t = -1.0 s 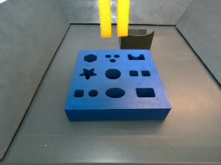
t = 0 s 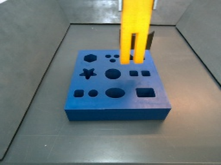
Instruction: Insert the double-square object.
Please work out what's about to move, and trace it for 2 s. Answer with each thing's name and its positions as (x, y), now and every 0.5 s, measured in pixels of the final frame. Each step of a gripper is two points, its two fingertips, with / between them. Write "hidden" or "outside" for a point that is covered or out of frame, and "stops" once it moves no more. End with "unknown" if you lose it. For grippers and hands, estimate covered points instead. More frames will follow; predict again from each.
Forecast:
yellow double-square peg: (135, 25) (141, 30) (146, 34) (147, 40) (147, 45)
robot gripper: (120, 10)/(154, 9) (127, 17)/(160, 17) (133, 24)/(165, 24) (134, 30)/(165, 30) (135, 37)/(165, 36)

